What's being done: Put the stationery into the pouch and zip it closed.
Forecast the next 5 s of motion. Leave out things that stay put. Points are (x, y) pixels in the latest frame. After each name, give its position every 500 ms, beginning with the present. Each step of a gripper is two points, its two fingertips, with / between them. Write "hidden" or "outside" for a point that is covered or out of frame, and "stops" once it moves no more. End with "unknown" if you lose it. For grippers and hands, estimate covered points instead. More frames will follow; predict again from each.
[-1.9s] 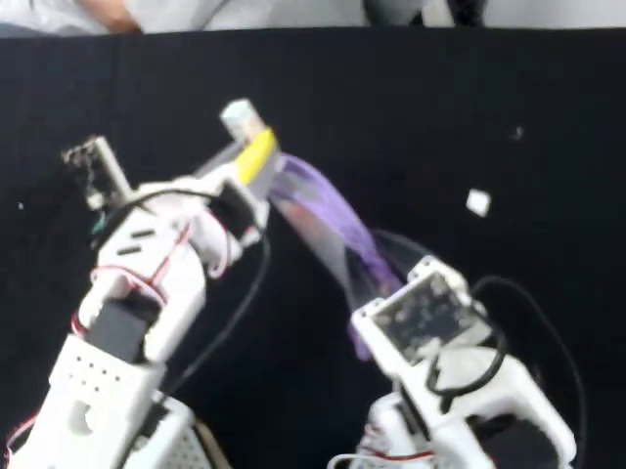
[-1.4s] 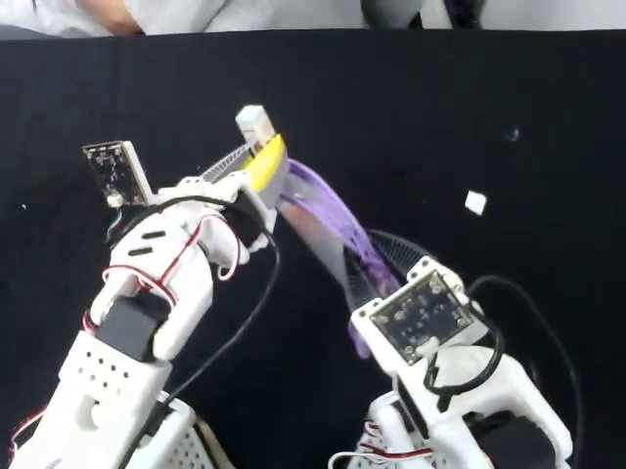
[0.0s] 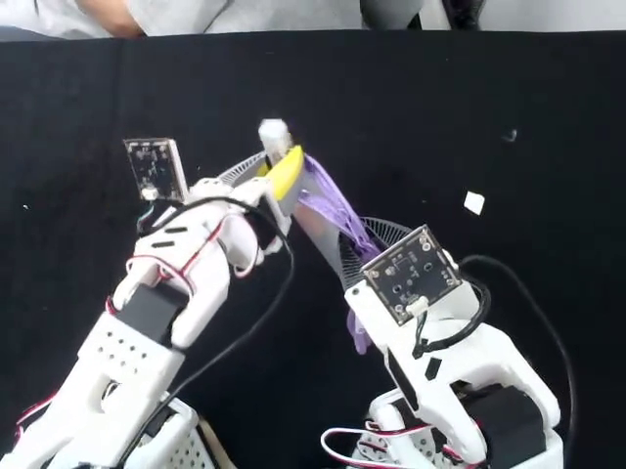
purple mesh zipper pouch: (342, 239) (335, 236) (331, 227) (333, 210) (326, 218) (319, 226) (313, 232) (311, 232) (309, 230) (304, 216) (300, 212)
small white eraser: (280, 147) (298, 178) (276, 160) (283, 133) (274, 144) (265, 155) (261, 166) (273, 174) (284, 177) (278, 161) (260, 144)
left gripper: (273, 150)/(300, 146) (282, 160)/(318, 159) (176, 117)/(197, 102) (229, 127)/(243, 115) (229, 121)/(243, 109) (228, 114)/(243, 102) (221, 109)/(237, 96) (185, 107)/(202, 93) (172, 117)/(188, 106) (204, 135)/(216, 126) (216, 127)/(228, 117)
right gripper: (339, 231)/(359, 218) (338, 226)/(359, 212) (337, 214)/(358, 201) (344, 193)/(368, 184) (336, 204)/(358, 194) (327, 214)/(348, 204) (320, 223)/(340, 212) (319, 222)/(340, 210) (319, 219)/(340, 207) (311, 206)/(332, 196) (291, 203)/(309, 190)

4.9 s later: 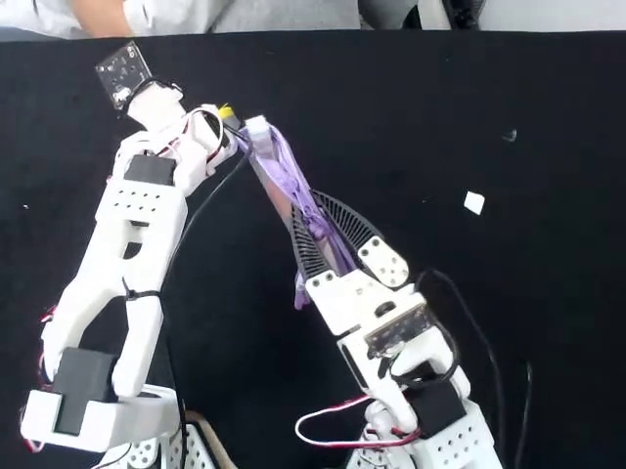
purple mesh zipper pouch: (301, 212) (293, 214) (288, 215) (294, 213) (300, 211) (305, 209) (311, 227) (314, 246) (323, 252) (329, 255) (338, 259)
small white eraser: (263, 143) (245, 150) (234, 155) (251, 155) (268, 155) (281, 154) (286, 179) (264, 186) (270, 191) (286, 201) (304, 206)
left gripper: (223, 129)/(236, 119) (186, 120)/(199, 110) (163, 116)/(176, 106) (197, 131)/(210, 122) (231, 147)/(244, 139) (240, 134)/(252, 124) (232, 138)/(248, 126) (197, 145)/(213, 133) (217, 142)/(235, 128) (255, 158)/(273, 144) (282, 162)/(300, 148)
right gripper: (292, 202)/(311, 190) (284, 206)/(302, 192) (278, 210)/(295, 193) (278, 212)/(297, 192) (279, 214)/(299, 190) (282, 217)/(303, 191) (294, 248)/(315, 223) (324, 261)/(343, 238) (336, 273)/(355, 248) (337, 277)/(358, 252) (340, 269)/(366, 245)

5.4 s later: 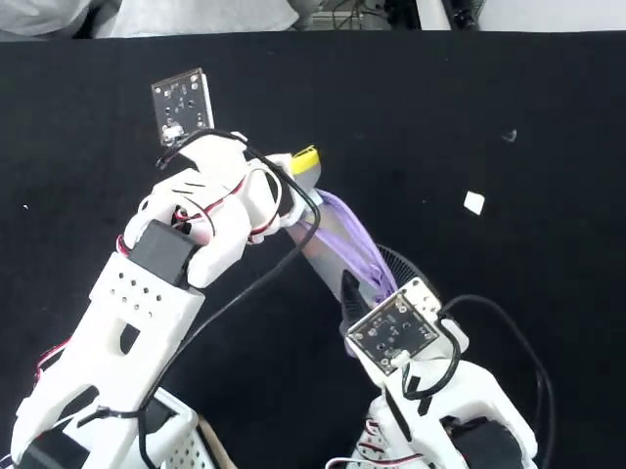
purple mesh zipper pouch: (346, 262) (342, 257) (338, 251) (328, 247) (302, 213) (267, 186) (276, 180) (260, 159) (245, 146) (240, 171) (253, 203)
small white eraser: (315, 211) (321, 234) (327, 257) hidden hidden (258, 231) (262, 233) (249, 211) (239, 200) (245, 225) hidden
left gripper: (297, 168)/(316, 153) (247, 157)/(266, 143) (196, 146)/(215, 132) (148, 126)/(169, 110) (133, 167)/(149, 155) (166, 217)/(179, 208) (191, 232)/(204, 224) (209, 239)/(235, 238) (214, 242)/(249, 245) (161, 224)/(194, 219) (114, 214)/(149, 202)
right gripper: (344, 270)/(374, 245) (343, 270)/(373, 246) (343, 271)/(373, 246) (339, 274)/(363, 250) (315, 250)/(336, 218) (276, 198)/(315, 196) (280, 180)/(318, 184) (259, 152)/(293, 153) (241, 134)/(272, 132) (236, 159)/(264, 154) (250, 203)/(270, 186)

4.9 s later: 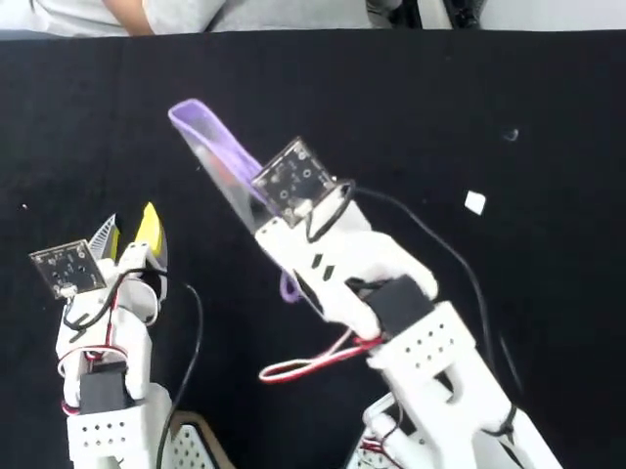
purple mesh zipper pouch: (252, 200) (256, 213) (262, 201) (268, 188) (274, 176) (266, 196) (258, 216) (251, 237) (245, 259) (249, 266) (254, 274)
left gripper: (114, 214)/(150, 202) (111, 214)/(146, 200) (81, 238)/(113, 220) (52, 263)/(80, 239) (22, 287)/(47, 258) stops
right gripper: (249, 198)/(270, 182) (252, 221)/(272, 204) (257, 206)/(274, 190) (261, 191)/(276, 176) (266, 176)/(278, 161) (253, 200)/(262, 185) (240, 225)/(246, 209) (228, 247)/(231, 231) (220, 259)/(223, 242) (220, 277)/(220, 263) (220, 295)/(217, 283)

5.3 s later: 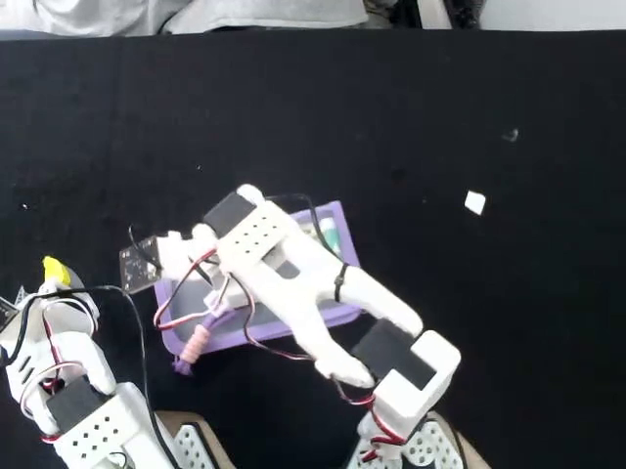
purple mesh zipper pouch: (257, 278) (252, 258) (247, 239) (247, 226) (248, 216) (249, 207) (249, 205) (249, 205) (249, 207) (252, 204) (254, 200)
small white eraser: (305, 237) (306, 231) (307, 224) hidden hidden hidden hidden hidden hidden hidden hidden
left gripper: (22, 287)/(47, 258) (22, 286)/(46, 257) (21, 285)/(44, 256) (58, 274)/(87, 248) (104, 260)/(142, 238) (151, 245)/(194, 228) (201, 225)/(240, 216) (221, 215)/(256, 207) (230, 210)/(261, 203) (227, 206)/(251, 199) (221, 202)/(238, 195)
right gripper: (220, 306)/(215, 295) (217, 265)/(212, 253) (214, 223)/(209, 212) (207, 198)/(201, 187) (198, 176)/(191, 166) (193, 155)/(185, 145) (198, 133)/(189, 124) (198, 130)/(189, 120) stops

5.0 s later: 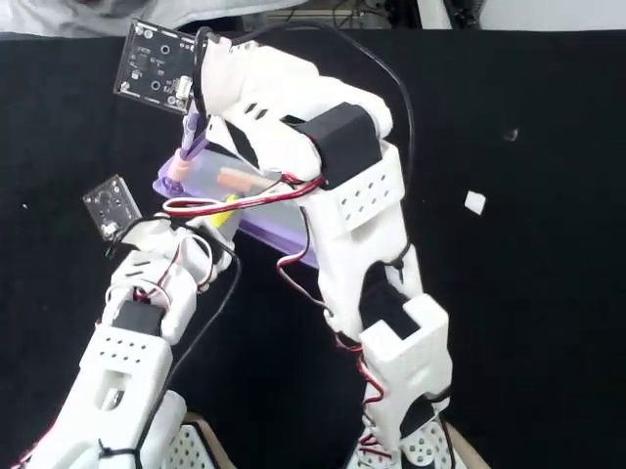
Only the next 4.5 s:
purple mesh zipper pouch: (254, 200) (254, 193) (254, 185) (254, 178) (251, 182) (252, 181) (250, 182) (241, 193) (262, 191) (279, 189)
small white eraser: hidden hidden hidden (257, 237) (250, 241) (244, 238) (228, 237) hidden hidden (291, 210)
left gripper: (221, 202)/(238, 195) (216, 198)/(231, 194) (210, 194)/(224, 193) (204, 190)/(217, 191) (202, 201)/(213, 206) (203, 199)/(214, 204) (205, 195)/(215, 201) (203, 194)/(213, 200) (183, 188)/(205, 194) (166, 183)/(199, 189)
right gripper: (200, 127)/(191, 117) (220, 112)/(211, 103) (241, 98)/(231, 89) (262, 83)/(250, 75) (277, 57)/(264, 48) (330, 15)/(318, 7) outside outside outside (457, 64)/(449, 50)

